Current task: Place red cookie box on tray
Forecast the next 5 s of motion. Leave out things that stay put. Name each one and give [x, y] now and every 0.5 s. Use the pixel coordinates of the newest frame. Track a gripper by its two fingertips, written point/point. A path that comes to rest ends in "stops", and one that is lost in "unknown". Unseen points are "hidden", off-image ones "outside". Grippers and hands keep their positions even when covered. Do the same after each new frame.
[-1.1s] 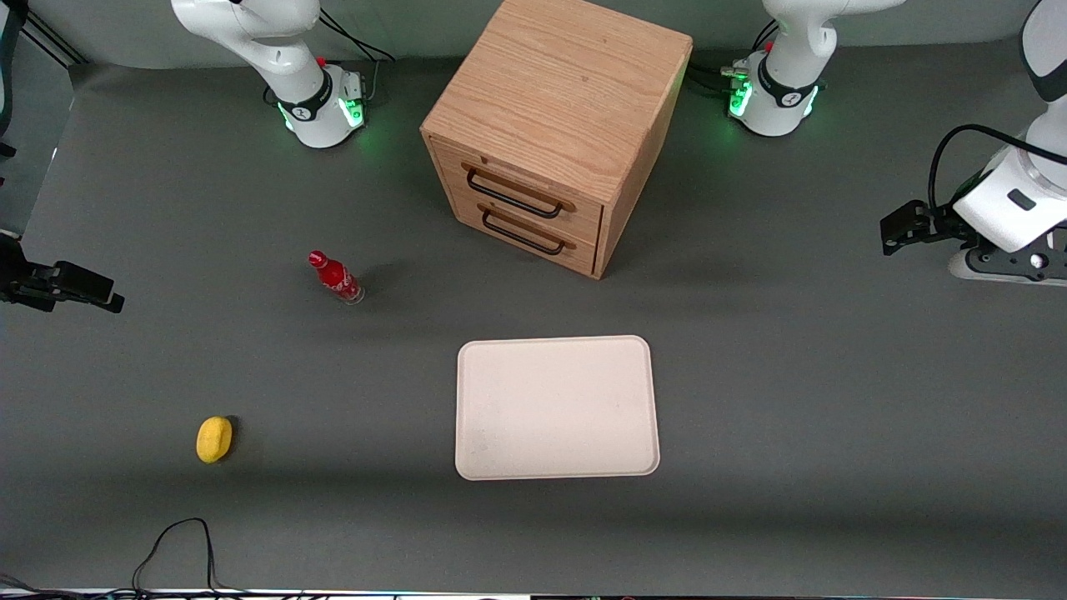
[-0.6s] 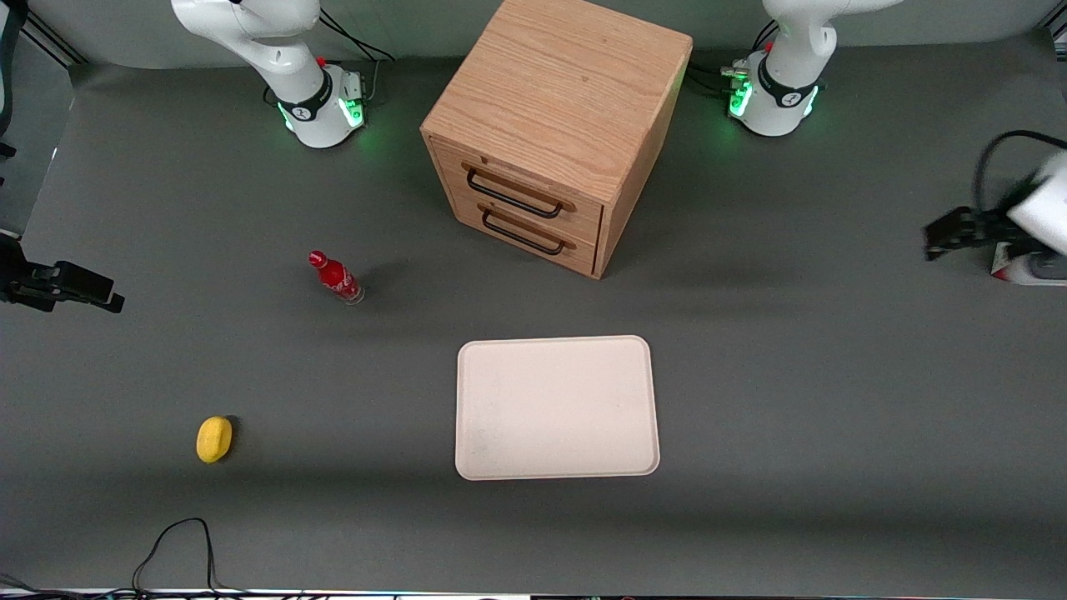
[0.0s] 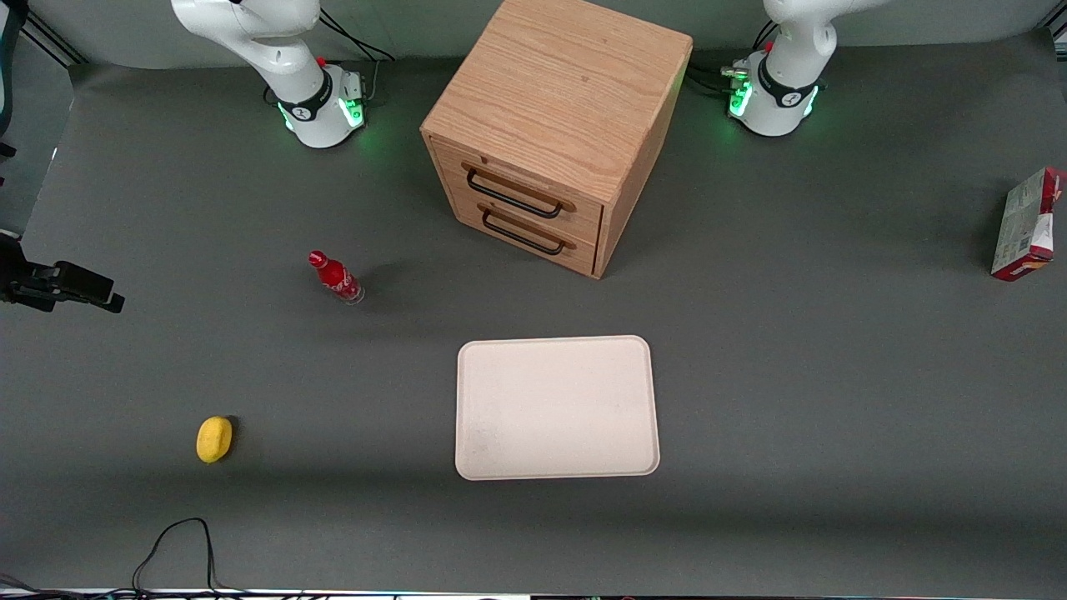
red cookie box: [1025, 225] [1025, 225] [1025, 225] [1026, 226] [1045, 257] [1056, 279] [934, 319] [763, 370] [681, 392] [645, 399] [638, 399]
gripper: outside outside [1036, 214]/outside [1032, 229]/[1040, 232] [1052, 262]/[1054, 263] outside [933, 318]/[935, 318] [761, 385]/[763, 385] [685, 408]/[688, 408] [646, 411]/[649, 410] [632, 415]/[652, 413]

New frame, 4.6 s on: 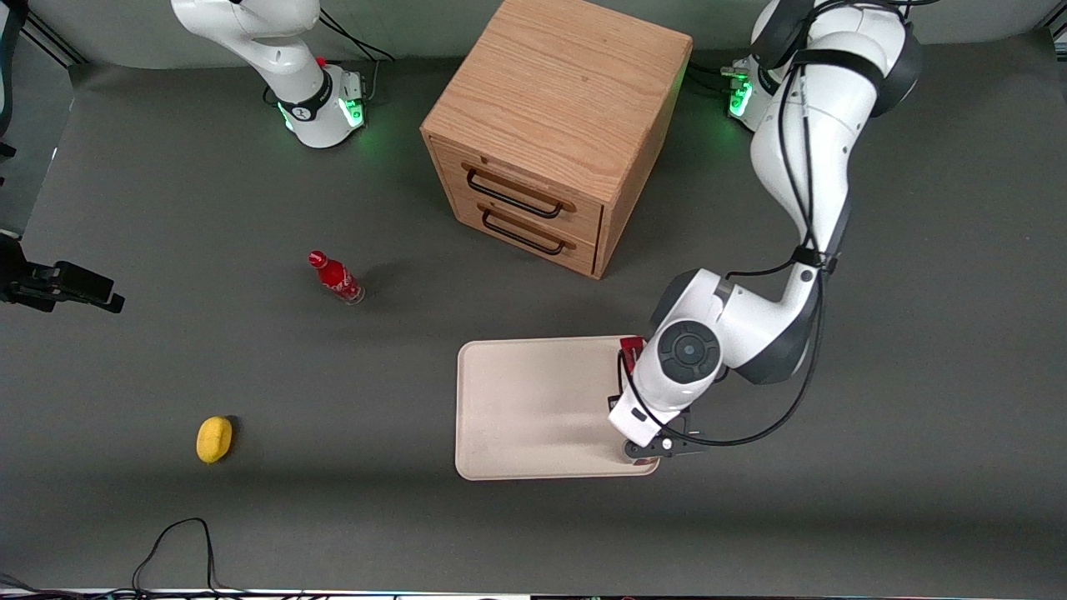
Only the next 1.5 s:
gripper: [638, 411]/[640, 411] [629, 419]/[661, 416] [769, 401]/[831, 394] [956, 312]/[1021, 302]

